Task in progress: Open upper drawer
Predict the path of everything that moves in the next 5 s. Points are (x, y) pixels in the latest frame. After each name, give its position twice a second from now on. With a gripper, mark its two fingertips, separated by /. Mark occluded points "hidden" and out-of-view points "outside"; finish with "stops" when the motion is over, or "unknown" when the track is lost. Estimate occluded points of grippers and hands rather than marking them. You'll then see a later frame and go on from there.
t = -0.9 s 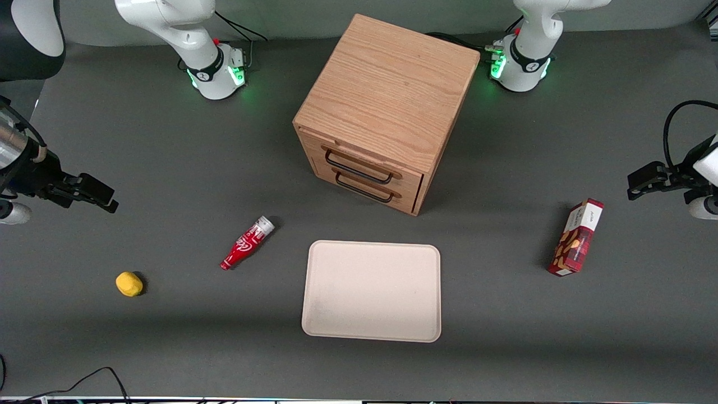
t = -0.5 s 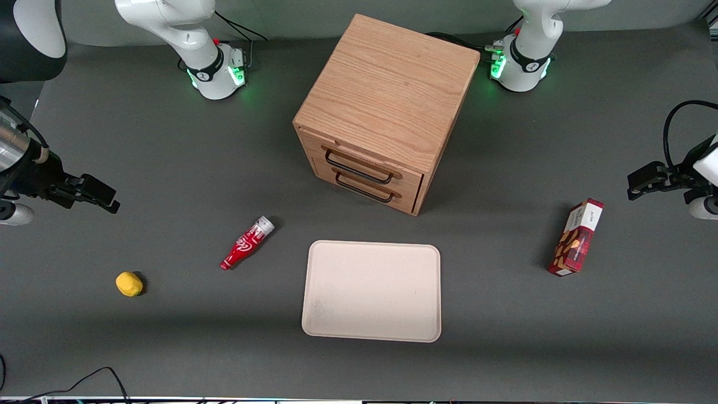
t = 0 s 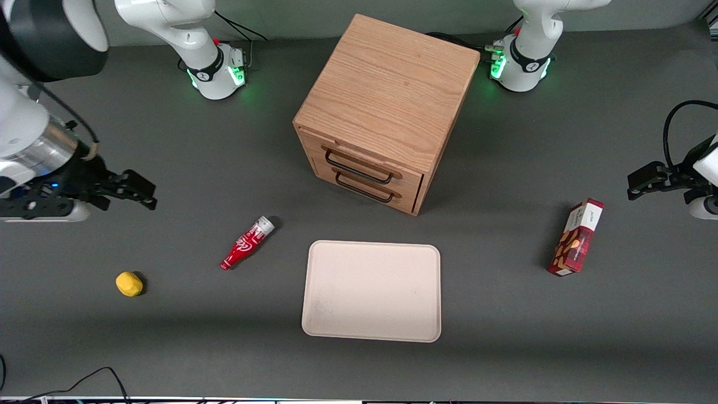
upper wooden drawer with black handle: (378, 127) (378, 127) (378, 127) (378, 127) (378, 127) (378, 127) (378, 127) (378, 127) (374, 135) (366, 150) (357, 170)
gripper: (110, 207)/(153, 207) (174, 210)/(217, 195) (262, 198)/(295, 172) (311, 199)/(336, 167) (327, 197)/(347, 163) (342, 202)/(359, 168) (350, 200)/(365, 166) (350, 204)/(364, 171) (340, 216)/(354, 183) (331, 232)/(346, 199) (312, 258)/(330, 224)

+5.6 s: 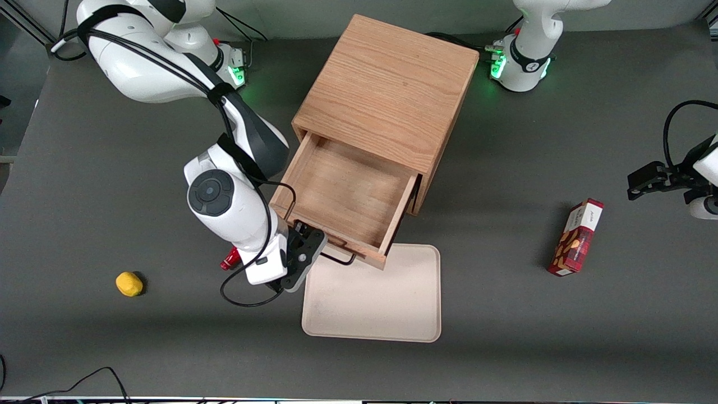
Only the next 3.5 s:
gripper: (292, 283)/(313, 250) (283, 294)/(305, 261) (286, 294)/(308, 261) (288, 293)/(311, 262) (304, 284)/(327, 252) (304, 261)/(329, 229) (159, 231)/(201, 210) (80, 208)/(128, 208)

